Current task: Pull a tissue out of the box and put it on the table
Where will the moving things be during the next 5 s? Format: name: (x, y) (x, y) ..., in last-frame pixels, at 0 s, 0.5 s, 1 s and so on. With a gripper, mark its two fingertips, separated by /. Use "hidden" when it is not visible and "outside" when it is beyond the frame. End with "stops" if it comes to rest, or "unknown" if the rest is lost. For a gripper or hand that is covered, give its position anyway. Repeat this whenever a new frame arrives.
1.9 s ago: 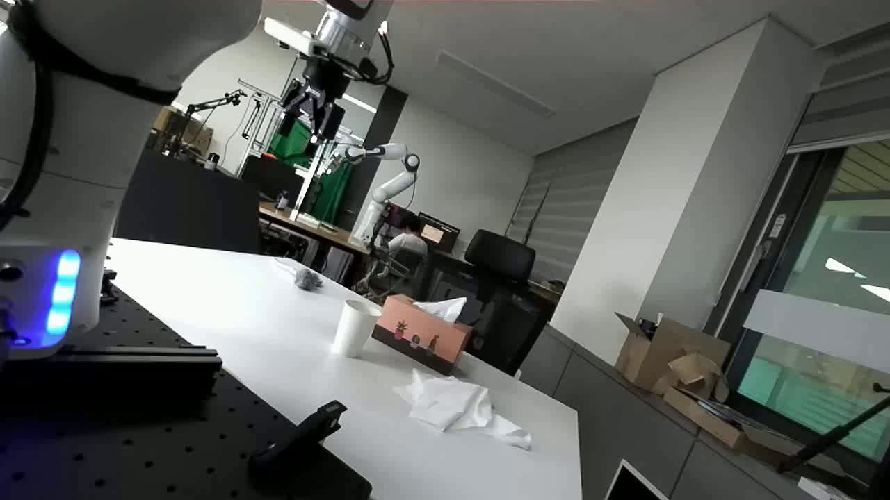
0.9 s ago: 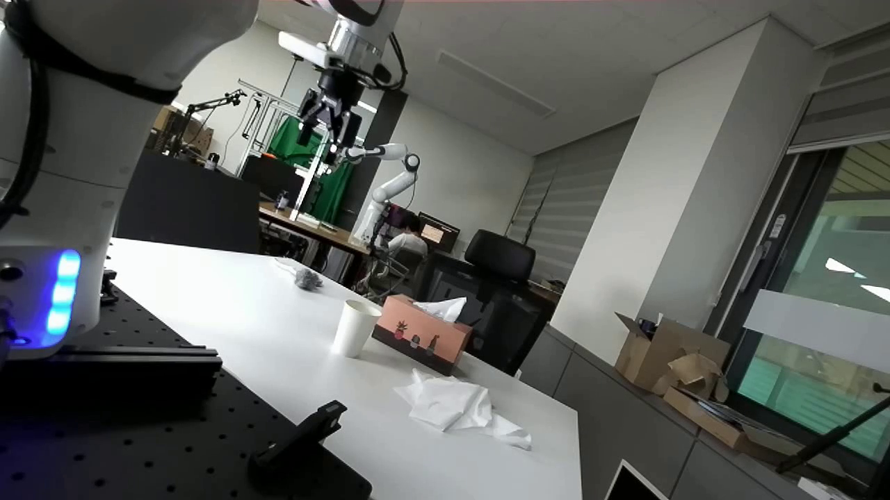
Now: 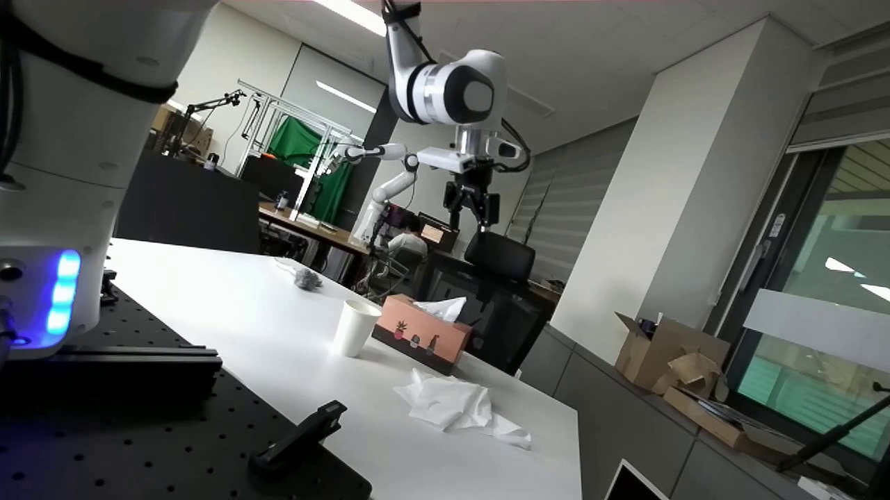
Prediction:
gripper: (480, 238)/(455, 227) (486, 243)/(461, 232) (485, 243)/(461, 233) (500, 261)/(474, 250) (504, 292)/(474, 281) (514, 295)/(482, 281) (513, 295)/(483, 278) (513, 295)/(483, 278) (508, 295)/(478, 278) (480, 297)/(454, 281) (468, 304)/(441, 291)

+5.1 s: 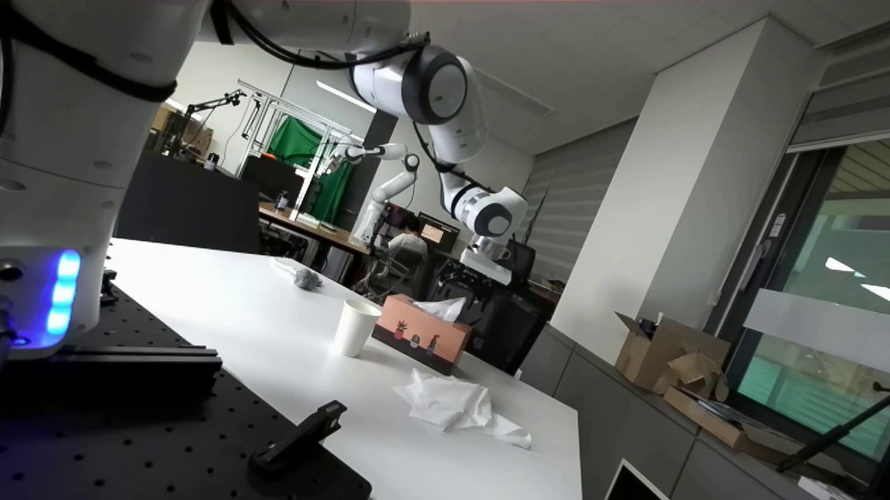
white tissue: (441, 310) (441, 310) (442, 309) (450, 305) (470, 301) (489, 296) (498, 314) (499, 350) (480, 376) (450, 370) (445, 387)
pink tissue box: (421, 335) (421, 335) (422, 335) (426, 335) (434, 339) (443, 343) stops
gripper: (467, 306)/(441, 293) (465, 308)/(444, 300) (465, 311)/(458, 309) (476, 304)/(475, 304) (501, 282)/(501, 282) (526, 262)/(525, 261) (550, 277)/(550, 277) (538, 309)/(538, 309) (499, 331)/(499, 331) (472, 327)/(467, 323) (469, 336)/(449, 322)

